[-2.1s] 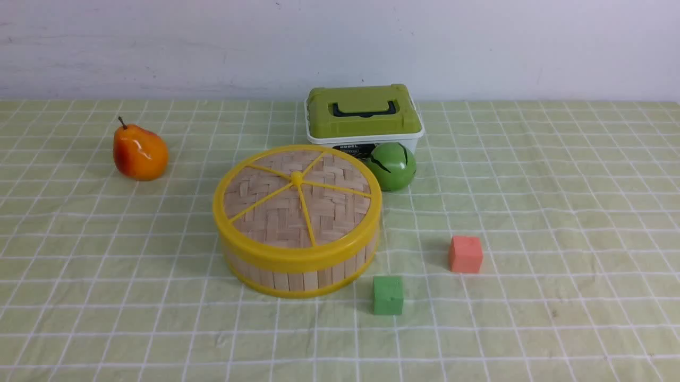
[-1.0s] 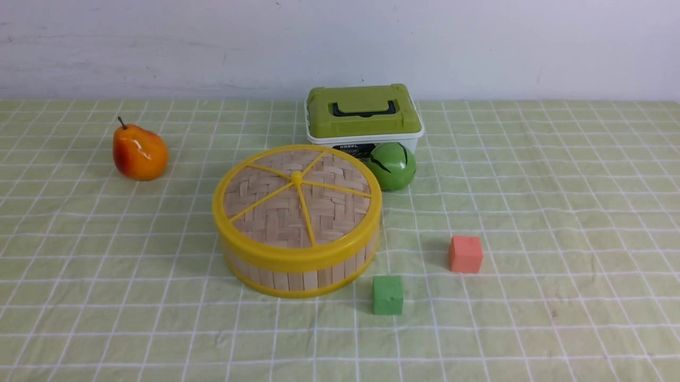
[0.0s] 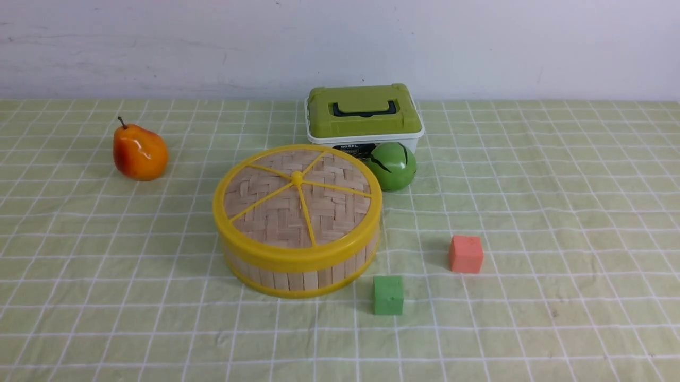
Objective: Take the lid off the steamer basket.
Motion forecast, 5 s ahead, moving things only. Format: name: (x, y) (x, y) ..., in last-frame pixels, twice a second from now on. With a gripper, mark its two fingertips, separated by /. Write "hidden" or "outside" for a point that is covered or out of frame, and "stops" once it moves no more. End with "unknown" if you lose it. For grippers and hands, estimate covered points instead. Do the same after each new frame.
yellow-rimmed woven steamer lid: (297, 204) (297, 204) (297, 204) (297, 204) (297, 204) (297, 204) (297, 204) (297, 204) (296, 201) (246, 149) (134, 146)
robot's left gripper: outside outside (5, 96)/(5, 96) (170, 125)/(170, 125) (317, 133)/(325, 134) (291, 150)/(321, 161) (288, 153)/(311, 162) (285, 167)/(307, 175) (293, 174)/(301, 177) (279, 108)/(289, 111) (40, 130)/(53, 131)

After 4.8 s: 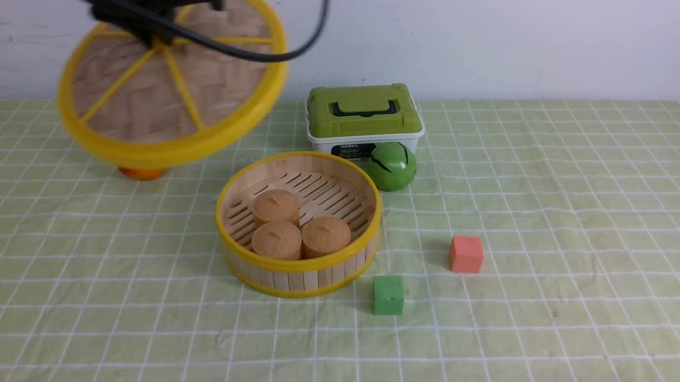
yellow-rimmed woven steamer lid: (172, 74) (78, 255) (120, 263) stops
robot's left gripper: (153, 33)/(165, 35) (64, 221)/(75, 220) (109, 237)/(125, 234) (65, 92)/(80, 85) outside outside (0, 381)/(0, 381) outside stops

